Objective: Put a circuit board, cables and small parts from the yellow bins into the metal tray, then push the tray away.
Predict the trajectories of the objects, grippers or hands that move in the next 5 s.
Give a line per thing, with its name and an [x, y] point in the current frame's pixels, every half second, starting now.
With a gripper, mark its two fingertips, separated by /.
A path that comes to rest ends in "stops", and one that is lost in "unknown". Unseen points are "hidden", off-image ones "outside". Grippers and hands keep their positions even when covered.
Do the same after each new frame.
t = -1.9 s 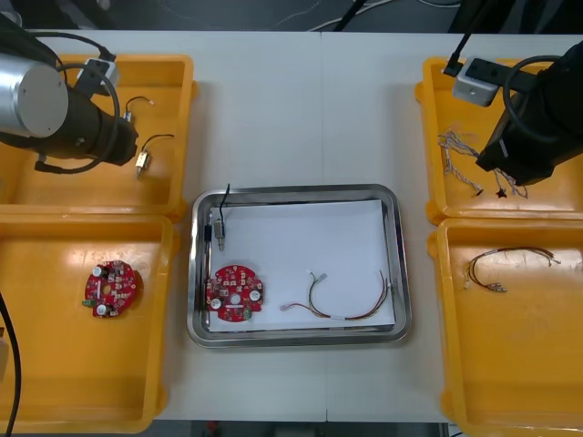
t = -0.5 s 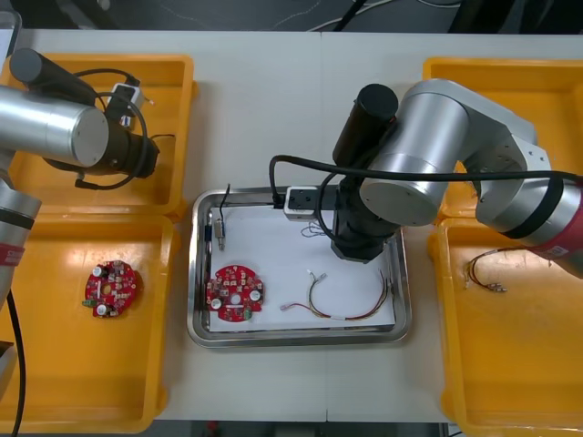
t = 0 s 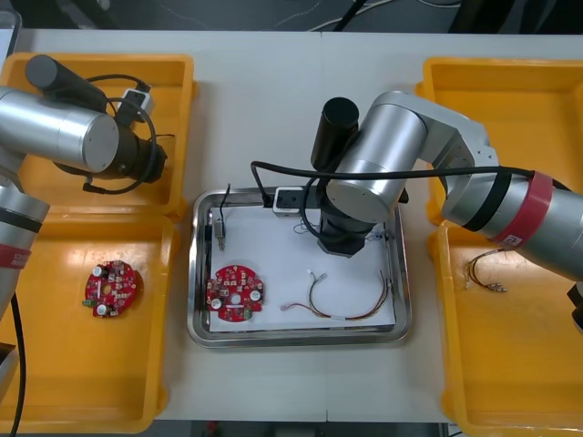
small metal solenoid with black wire: [146, 157] [146, 157] [146, 157] [146, 157] [146, 157] [146, 157] [145, 156] [142, 153] [131, 141] [119, 128] [159, 124]
robot's left gripper: [160, 167]/[135, 160] [159, 169]/[134, 163] [157, 166]/[130, 160] [152, 161]/[125, 156] [151, 160]/[124, 155] [151, 162]/[125, 158] [154, 164]/[130, 162] [146, 164]/[139, 163] [135, 165]/[128, 165] [120, 139]/[113, 138] [158, 133]/[151, 135]
robot's right gripper: [332, 232]/[332, 231] [331, 243]/[332, 229] [335, 248]/[337, 221] [347, 223]/[351, 195] [370, 178]/[384, 152] [427, 127]/[454, 112] [503, 128]/[536, 120] [581, 156]/outside outside outside [574, 242]/outside

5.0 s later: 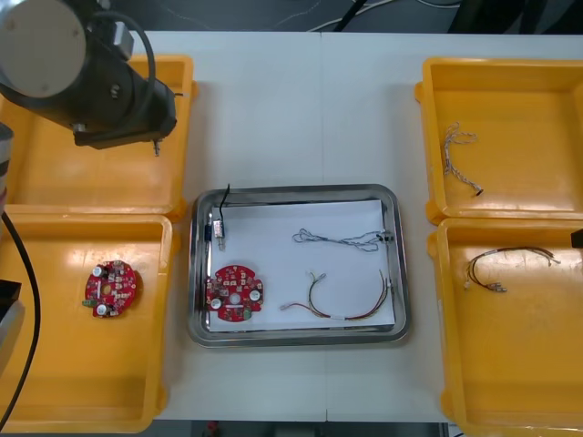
small metal solenoid with black wire: [159, 124] [210, 186] hidden [234, 207] hidden hidden hidden hidden [240, 219] stops
robot's left gripper: [158, 133]/[151, 135] [214, 193]/[207, 193] [228, 208]/[221, 208] [239, 214]/[232, 214] [243, 230]/[236, 230] [242, 229]/[235, 229] [252, 229]/[224, 230] [252, 233]/[222, 234] [206, 176]/[175, 180] [97, 157]/[61, 161] [42, 183]/[6, 181]

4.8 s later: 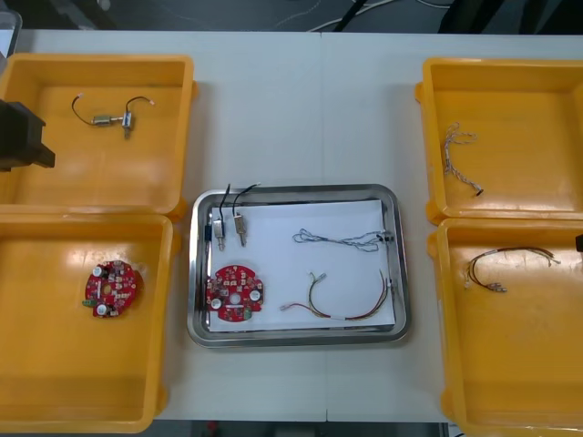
robot's left gripper: [49, 164]/[12, 168] [43, 194]/[7, 191] [50, 194]/[14, 190] [58, 195]/[22, 192] [58, 195]/[23, 192] stops
robot's right gripper: [578, 246]/outside [517, 265]/[549, 258] [451, 282]/[477, 265] [405, 312]/[423, 283] [374, 308]/[383, 275] [340, 313]/[345, 280] [318, 341]/[318, 307] [315, 355]/[314, 322] [305, 357]/[305, 324] [308, 356]/[308, 323] [308, 364]/[308, 331]

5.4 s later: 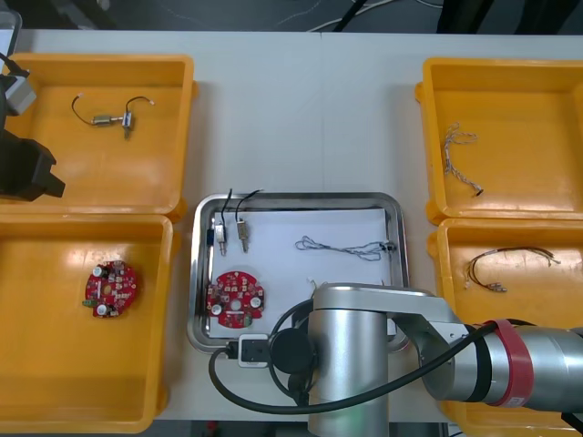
grey twisted cable: [345, 248] [344, 241] [346, 230] [352, 211] [352, 196] [352, 178] [351, 161] [353, 145] [357, 131] [354, 121] [347, 113]
small metal solenoid with black wire: [243, 226] [242, 219] [245, 208] [252, 191] [254, 176] [254, 156] [256, 139] [260, 121] [267, 105] [264, 97] [255, 93]
small metal solenoid with black wire: [221, 229] [220, 222] [223, 212] [231, 194] [232, 178] [233, 157] [235, 140] [239, 120] [246, 104] [243, 96] [234, 93]
metal tray lined with white paper: [300, 272] [299, 265] [301, 253] [309, 234] [309, 216] [308, 195] [307, 177] [308, 158] [313, 142] [310, 133] [304, 126]
round red circuit board: [235, 300] [235, 292] [237, 280] [246, 261] [247, 243] [246, 220] [247, 201] [249, 181] [255, 163] [253, 155] [248, 152]
multicoloured wire harness: [337, 308] [336, 301] [339, 288] [346, 268] [346, 251] [344, 231] [343, 212] hidden hidden hidden hidden
robot's right gripper: [307, 353]/[307, 344] [305, 346]/[305, 336] [308, 332]/[308, 322] [318, 309]/[318, 300] [316, 294]/[316, 285] [313, 266]/[313, 258] [312, 245]/[313, 238] [311, 224]/[312, 217] [318, 207]/[318, 200] [311, 197]/[312, 190] [309, 190]/[310, 183]

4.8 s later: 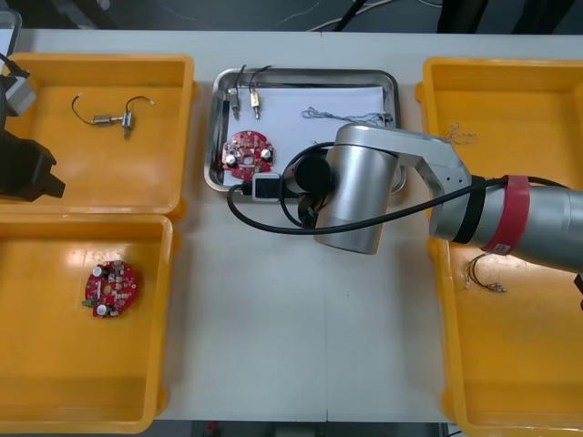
grey twisted cable: [347, 117] [346, 107] [346, 98] [347, 91] stops
small metal solenoid with black wire: [255, 96] [255, 88] [256, 79] [257, 73] stops
small metal solenoid with black wire: [234, 96] [235, 88] [235, 80] [237, 74] stops
metal tray lined with white paper: [304, 129] [305, 119] [306, 110] [307, 104] stops
round red circuit board: [248, 155] [248, 146] [250, 137] [251, 129] stops
robot's right gripper: [310, 194]/[310, 187] [312, 181]/[312, 174] [313, 169]/[313, 162] [313, 164]/[313, 158] [314, 169]/[314, 148] [315, 169]/[317, 141] [312, 178]/[311, 148] [324, 197]/[327, 164] [350, 220]/[359, 187] [391, 230]/[413, 204] [468, 251]/[497, 233]

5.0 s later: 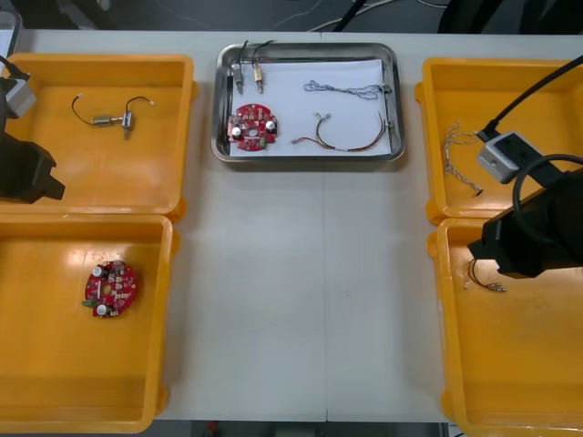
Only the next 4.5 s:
robot's right gripper: [468, 251]/[497, 233] [533, 250]/[568, 241] [574, 234]/outside outside outside outside outside stops

